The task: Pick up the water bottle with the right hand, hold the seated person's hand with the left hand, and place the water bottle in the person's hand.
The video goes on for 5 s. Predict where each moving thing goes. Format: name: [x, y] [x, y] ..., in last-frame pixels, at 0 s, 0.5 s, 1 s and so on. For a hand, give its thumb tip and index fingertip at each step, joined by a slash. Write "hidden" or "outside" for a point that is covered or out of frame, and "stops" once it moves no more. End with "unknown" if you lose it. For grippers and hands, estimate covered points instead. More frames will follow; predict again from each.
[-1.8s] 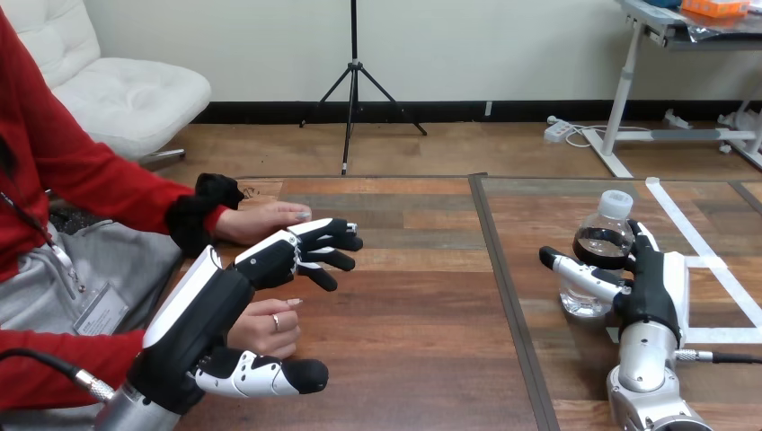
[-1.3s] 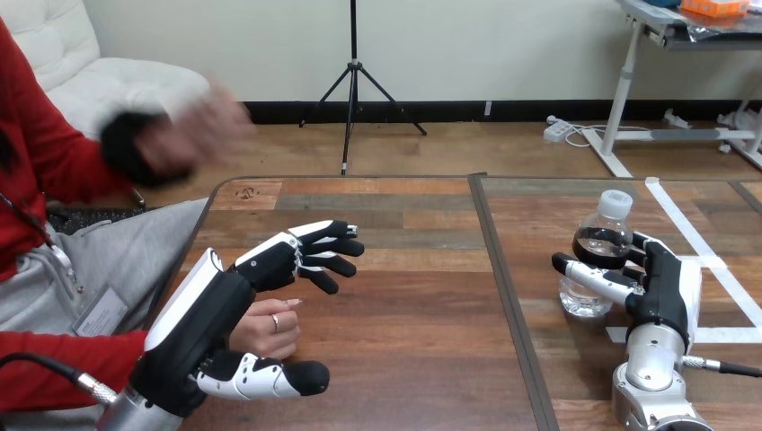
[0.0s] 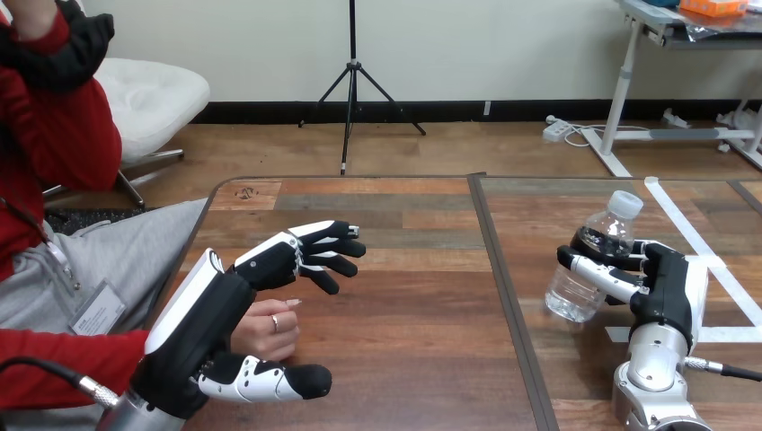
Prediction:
clear water bottle: [592, 260] [588, 252] [576, 244] [567, 232] [561, 232] [554, 240] [543, 262] [535, 271] [531, 262] [524, 248] [520, 244]
left robot hand: [329, 382]/[358, 231] [331, 380]/[356, 230] [336, 370]/[354, 220] [342, 365]/[355, 220] [354, 371]/[365, 223] [362, 379]/[369, 229] [360, 382]/[356, 243] [331, 371]/[320, 235] [303, 342]/[285, 205] [283, 314]/[269, 170] [265, 313]/[260, 165]
right robot hand: [561, 252]/[613, 244] [556, 248]/[610, 236] [543, 244]/[598, 220] [534, 237]/[590, 203] [527, 240]/[584, 199] [519, 250]/[576, 205] [508, 273]/[564, 225] [502, 282]/[557, 231] [497, 274]/[556, 221] [490, 262]/[550, 205] [485, 259]/[546, 200]
human hand, with black wrist scrunchie on the left: outside outside outside outside outside outside [124, 18]/[142, 29] [276, 141]/[284, 156] [312, 192]/[313, 203] [315, 205]/[311, 215] [316, 209]/[311, 219]

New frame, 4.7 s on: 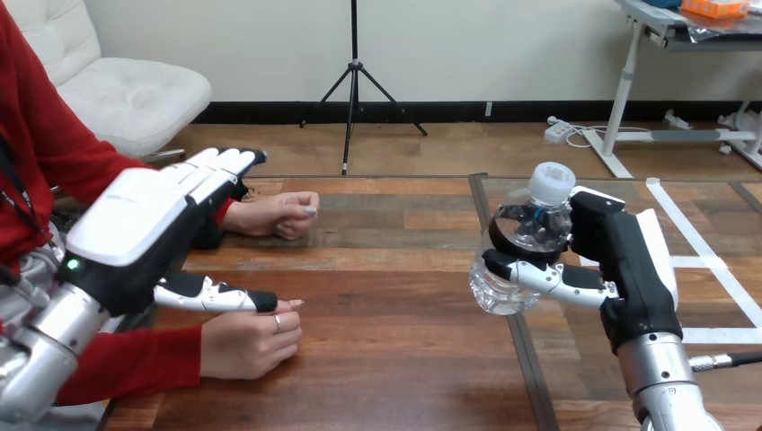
clear water bottle: [522, 243] [519, 244] [517, 245] [518, 235] [520, 225] [521, 218] [523, 211] [525, 205] [525, 199] stops
left robot hand: [275, 302]/[263, 156] [258, 320]/[257, 170] [226, 362]/[250, 221] [205, 370]/[233, 238] [189, 378]/[214, 251] [181, 380]/[199, 256] [179, 379]/[189, 257] [178, 376]/[179, 259] [181, 370]/[174, 265] [184, 366]/[174, 275] [186, 363]/[177, 279]
right robot hand: [487, 257]/[548, 199] [483, 260]/[545, 200] [482, 261]/[543, 200] [481, 251]/[545, 189] [481, 242]/[548, 179] [482, 235]/[550, 172] [483, 228]/[553, 164] [485, 221]/[555, 157] [483, 216]/[556, 150] stops
human hand, with ring on the right: [302, 302]/[299, 319] [302, 302]/[299, 319] [304, 302]/[299, 319] [305, 303]/[300, 320] [309, 306]/[304, 323] [315, 310]/[308, 327] [319, 314]/[312, 331] [322, 318]/[314, 333] [321, 315]/[313, 331] stops

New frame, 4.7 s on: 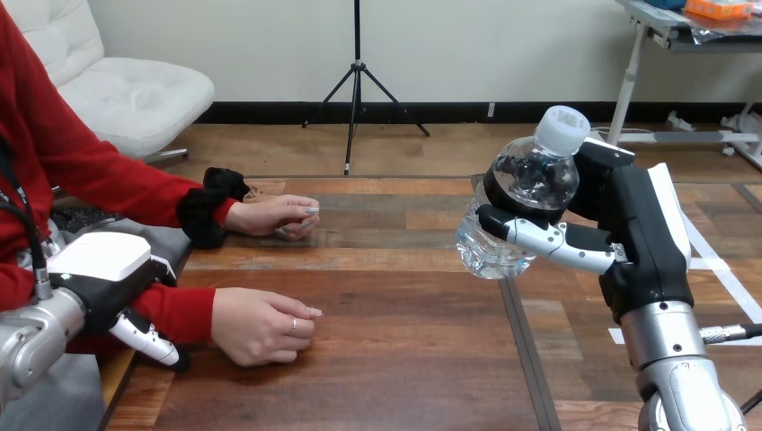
clear water bottle: [522, 196] [521, 198] [521, 200] [517, 202] [507, 203] [498, 203] [482, 200] [465, 201] [458, 216] [454, 234] [450, 252]
left robot hand: [185, 366]/[175, 280] [187, 362]/[179, 278] [190, 358]/[183, 277] [193, 355]/[189, 276] [196, 353]/[197, 276] [199, 351]/[206, 276] [222, 352]/[227, 278] [237, 351]/[244, 276] [242, 355]/[250, 278] [245, 360]/[254, 281] [248, 365]/[259, 285]
right robot hand: [480, 213]/[554, 148] [479, 215]/[553, 150] [479, 216]/[552, 152] [476, 217]/[547, 155] [468, 217]/[538, 157] [460, 218]/[528, 159] [446, 214]/[511, 155] [430, 215]/[493, 156] [424, 229]/[484, 172] [421, 246]/[477, 192] [417, 263]/[470, 213]
human hand, with ring on the right: [321, 312]/[313, 329] [323, 311]/[314, 327] [325, 310]/[316, 326] [327, 309]/[317, 325] [328, 309]/[319, 324] [330, 308]/[320, 324] [336, 310]/[328, 326] [350, 304]/[344, 320] [354, 305]/[356, 321] [357, 309]/[366, 326] [359, 312]/[375, 330]

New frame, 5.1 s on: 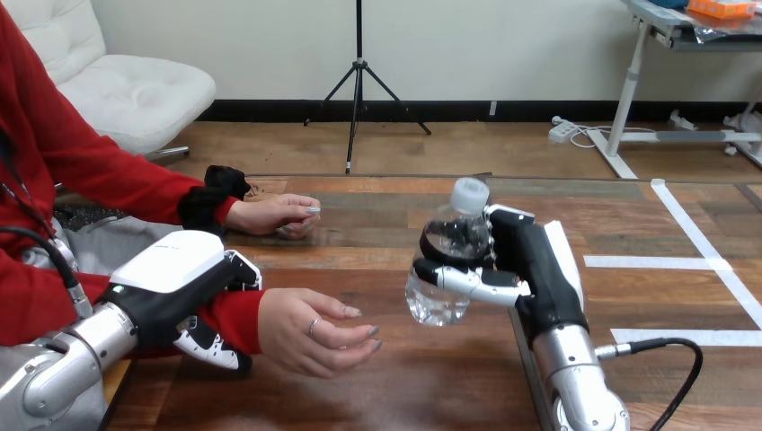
clear water bottle: [449, 256] [442, 267] [436, 277] [419, 277] [400, 277] [382, 276] [373, 272] [376, 262] [378, 254] stops
left robot hand: [249, 366]/[260, 286] [255, 364]/[267, 283] [261, 362]/[274, 281] [276, 349]/[288, 265] [291, 337]/[301, 248] [302, 324]/[311, 233] [309, 310]/[319, 220] [314, 301]/[322, 212] [317, 294]/[325, 206] stops
right robot hand: [417, 267]/[469, 217] [410, 277]/[461, 227] [404, 288]/[452, 238] [388, 291]/[432, 236] [370, 294]/[413, 234] [351, 295]/[397, 231] [340, 294]/[389, 225] [342, 285]/[392, 214] [344, 278]/[395, 205] stops
human hand, with ring on the right: [360, 313]/[377, 331] [366, 310]/[385, 327] [373, 307]/[392, 323] [370, 263]/[402, 294] [368, 215]/[412, 260] [380, 181]/[420, 227] [409, 176]/[426, 209] [417, 170]/[422, 202] [422, 164]/[420, 196] stops

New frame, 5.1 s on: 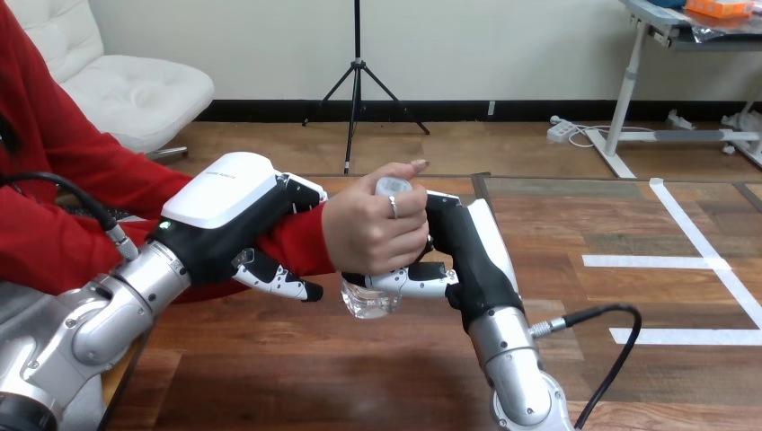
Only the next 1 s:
left robot hand: [321, 293]/[329, 201] [337, 298]/[356, 196] [359, 287]/[379, 148]
right robot hand: [344, 276]/[399, 201] [339, 287]/[408, 194] [342, 274]/[414, 180]

